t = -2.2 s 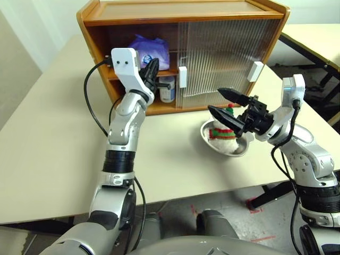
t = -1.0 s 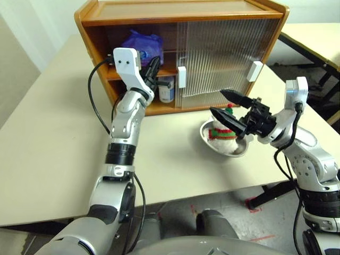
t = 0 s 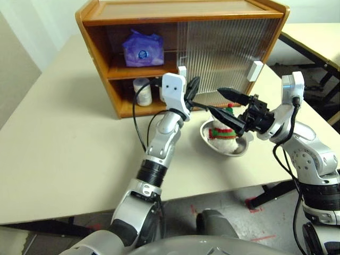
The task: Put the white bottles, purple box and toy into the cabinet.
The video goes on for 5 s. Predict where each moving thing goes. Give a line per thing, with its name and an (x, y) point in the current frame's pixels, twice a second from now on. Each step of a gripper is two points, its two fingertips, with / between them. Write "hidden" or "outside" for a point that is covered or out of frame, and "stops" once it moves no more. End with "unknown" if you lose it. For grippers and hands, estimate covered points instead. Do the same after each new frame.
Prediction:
purple soft pack: (143, 49) (143, 49) (141, 50) (141, 50) (141, 50) (141, 50) (142, 50) (144, 49) (148, 49) (151, 49) (144, 49)
ribbed glass sliding door with white handle: (216, 64) (216, 64) (207, 65) (198, 65) (185, 66) (174, 66) (164, 67) (154, 67) (147, 67) (152, 67) (143, 67)
ribbed glass sliding door with white handle: (224, 64) (224, 64) (222, 64) (222, 64) (222, 64) (222, 64) (222, 64) (224, 64) (227, 65) (232, 65) (224, 64)
left gripper: (197, 76)/(200, 77) (190, 73)/(192, 74) (178, 74)/(181, 74) (168, 78)/(171, 78) (156, 78)/(159, 78) (145, 76)/(148, 76) (135, 77)/(138, 77) (125, 78)/(127, 78) (118, 79)/(121, 79) (156, 69)/(160, 70) (157, 65)/(174, 79)
right gripper: (208, 106)/(217, 89) (209, 109)/(218, 91) (209, 109)/(218, 92) (209, 108)/(218, 91) (208, 107)/(217, 89) (207, 106)/(216, 88) (206, 105)/(215, 88) (206, 106)/(214, 89) (203, 106)/(211, 89) (203, 104)/(211, 87) (225, 89)/(227, 86)

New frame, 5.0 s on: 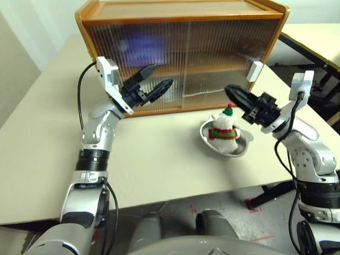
purple soft pack: (144, 49) (141, 50) (140, 50) (139, 50) (139, 50) (138, 50) (138, 50) (138, 50) (137, 50) (134, 51) (131, 51)
ribbed glass sliding door with white handle: (143, 67) (140, 68) (139, 68) (139, 69) (138, 69) (138, 69) (138, 69) (138, 69) (137, 68) (134, 69) (131, 70)
ribbed glass sliding door with white handle: (224, 64) (220, 63) (219, 63) (214, 63) (193, 65) (171, 66) (155, 67) (152, 67) (154, 66) (151, 67) (148, 67)
white plush snowman toy: (223, 132) (221, 131) (220, 131) (220, 131) (220, 131) (220, 131) (219, 131) (219, 131) (220, 132) (218, 131) (216, 131)
steel bowl with handles: (225, 138) (222, 136) (221, 136) (221, 136) (221, 136) (221, 136) (220, 136) (220, 136) (222, 138) (220, 137) (217, 137)
left gripper: (157, 65)/(174, 79) (157, 71)/(173, 86) (154, 76)/(171, 90) (151, 78)/(169, 92) (150, 79)/(168, 92) (148, 79)/(167, 92) (148, 79)/(166, 92) (149, 78)/(168, 91) (158, 75)/(176, 90) (160, 77)/(177, 91) (161, 77)/(178, 91)
right gripper: (225, 89)/(227, 86) (240, 80)/(242, 78) (248, 74)/(251, 72) (248, 71)/(251, 69) (229, 72)/(231, 69) (209, 72)/(211, 70) (193, 73)/(195, 71) (191, 72)/(193, 70) (216, 70)/(233, 65) (230, 99)/(251, 94) (222, 118)/(242, 114)

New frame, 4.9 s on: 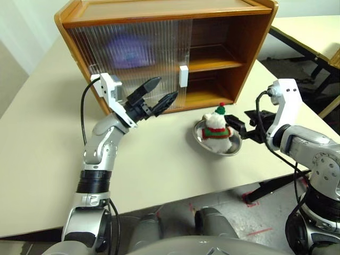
purple soft pack: (131, 51) (132, 51) (132, 51) (132, 51) (133, 51) (136, 50) (140, 49) (147, 49) (153, 48) (142, 49) (137, 50)
ribbed glass sliding door with white handle: (131, 70) (131, 70) (132, 69) (132, 69) (133, 69) (136, 68) (139, 67) (147, 67) (152, 66) (142, 67) (137, 69)
ribbed glass sliding door with white handle: (148, 67) (148, 67) (149, 67) (149, 67) (150, 67) (153, 67) (157, 66) (164, 66) (169, 65) (159, 66) (152, 67)
white plush snowman toy: (216, 131) (217, 131) (220, 116) (224, 97) (227, 78) (227, 50) (220, 42) (221, 44) (224, 42) (215, 41) (207, 41)
steel bowl with handles: (217, 137) (217, 137) (218, 136) (218, 136) (218, 136) (220, 137) (223, 137) (228, 139) (232, 140) (225, 138) (219, 137)
left gripper: (161, 78)/(178, 91) (160, 77)/(177, 92) (160, 76)/(178, 91) (161, 75)/(178, 90) (161, 74)/(179, 88) (157, 76)/(175, 90) (150, 75)/(170, 88) (144, 77)/(165, 89) (146, 75)/(167, 88) (156, 75)/(175, 89) (163, 76)/(180, 91)
right gripper: (224, 116)/(245, 112) (215, 127)/(232, 123) (217, 114)/(231, 110) (222, 96)/(233, 92) (227, 77)/(234, 74) (227, 49)/(233, 46) (221, 41)/(228, 39) (222, 43)/(231, 40) (218, 43)/(240, 37) (219, 58)/(244, 52) (248, 72)/(259, 73)

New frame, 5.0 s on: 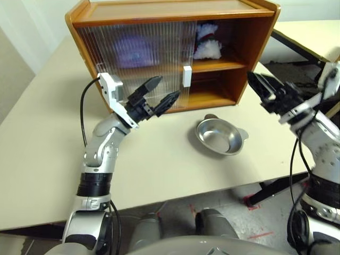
purple soft pack: (137, 50) (135, 51) (134, 51) (137, 51) (138, 50) (138, 50) (138, 50) (146, 49) (155, 48) (161, 47) (164, 47)
ribbed glass sliding door with white handle: (137, 69) (134, 69) (134, 69) (137, 69) (138, 69) (138, 69) (138, 69) (145, 67) (154, 66) (159, 65) (162, 65)
ribbed glass sliding door with white handle: (152, 67) (150, 68) (150, 68) (153, 67) (155, 67) (155, 67) (155, 67) (162, 66) (172, 66) (177, 65) (180, 65)
white plush snowman toy: (207, 41) (205, 42) (205, 42) (208, 42) (210, 42) (210, 42) (210, 42) (218, 42) (228, 43) (234, 43) (238, 43)
steel bowl with handles: (219, 137) (218, 136) (218, 135) (219, 135) (218, 134) (220, 123) (223, 102) (221, 91) (218, 88) (221, 86) (224, 88)
left gripper: (163, 76)/(180, 91) (162, 76)/(179, 91) (159, 76)/(177, 90) (156, 75)/(174, 89) (154, 74)/(173, 89) (153, 74)/(172, 89) (150, 73)/(170, 88) (145, 75)/(165, 89) (141, 76)/(162, 90) (137, 76)/(159, 89) (138, 75)/(160, 88)
right gripper: (248, 72)/(259, 73) (248, 112)/(254, 105) (245, 136)/(245, 122) (242, 135)/(239, 119) (239, 127)/(238, 119) (240, 114)/(241, 111) (246, 98)/(247, 95) (243, 90)/(244, 87) (238, 89)/(239, 85) (241, 88)/(243, 84) (245, 90)/(248, 82)

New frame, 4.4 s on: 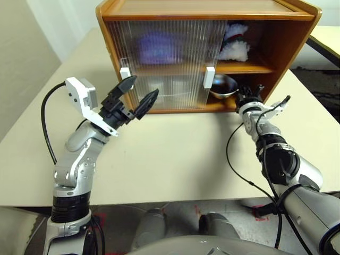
purple soft pack: (160, 47) (163, 47) (166, 47) (162, 47) (152, 48) (143, 49) (143, 50) (148, 49) stops
ribbed glass sliding door with white handle: (159, 65) (162, 65) (165, 65) (161, 66) (152, 66) (143, 67) stops
ribbed glass sliding door with white handle: (177, 65) (180, 65) (183, 65) (178, 65) (169, 65) (160, 66) (159, 67) (165, 66) (186, 65) (208, 64) (224, 64)
white plush snowman toy: (234, 43) (237, 43) (240, 44) (236, 43) (226, 42) (216, 42) (215, 44) (221, 47) (220, 47) (217, 46) (214, 46)
steel bowl with handles: (221, 86) (223, 88) (225, 90) (222, 90) (215, 89) (208, 88) (207, 88) (212, 89) (212, 89) (210, 89) (207, 88)
left gripper: (137, 76)/(158, 89) (138, 75)/(159, 88) (139, 75)/(161, 88) (143, 74)/(164, 87) (149, 72)/(170, 86) (153, 72)/(172, 86) (152, 72)/(171, 86) (149, 73)/(169, 87) (150, 73)/(170, 87) stops
right gripper: (241, 88)/(242, 84) (244, 90)/(247, 83) (248, 92)/(251, 81) (255, 94)/(259, 82) (248, 97)/(250, 90) (218, 100)/(220, 97) (190, 91)/(192, 89) (188, 78)/(191, 76) (210, 75)/(213, 74) (232, 75)/(235, 74) (247, 75)/(250, 74)

